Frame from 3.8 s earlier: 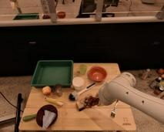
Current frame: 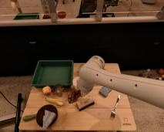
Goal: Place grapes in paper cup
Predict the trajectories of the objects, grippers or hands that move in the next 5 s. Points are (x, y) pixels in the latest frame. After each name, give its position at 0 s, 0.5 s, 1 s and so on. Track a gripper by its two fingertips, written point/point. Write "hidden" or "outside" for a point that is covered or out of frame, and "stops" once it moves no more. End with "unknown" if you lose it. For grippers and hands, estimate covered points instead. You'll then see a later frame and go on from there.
bunch of red grapes: (74, 96) (73, 97) (73, 93) (72, 88) (71, 83) (73, 80) (76, 79) stops
robot's right gripper: (81, 95)/(80, 93) (79, 96)/(78, 94) (79, 92)/(77, 90) (78, 87)/(76, 85) (77, 82)/(75, 81) (77, 79)/(76, 77) (81, 79)/(79, 77) (81, 79)/(80, 78) (80, 81)/(78, 79) (80, 80)/(79, 79) (82, 82)/(77, 77)

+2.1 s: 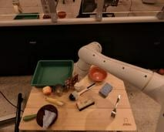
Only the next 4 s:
bunch of red grapes: (71, 82) (73, 79) (77, 79) (76, 80) (76, 80) (76, 80) (76, 80) (76, 80) (77, 82)
robot's right gripper: (77, 82)/(75, 80) (78, 78)/(76, 77) (81, 79)/(80, 77) (81, 80)/(80, 78) (80, 81)/(78, 79) (81, 80)/(79, 79) (83, 83)/(76, 76) (86, 85)/(73, 73) (85, 84)/(73, 73)

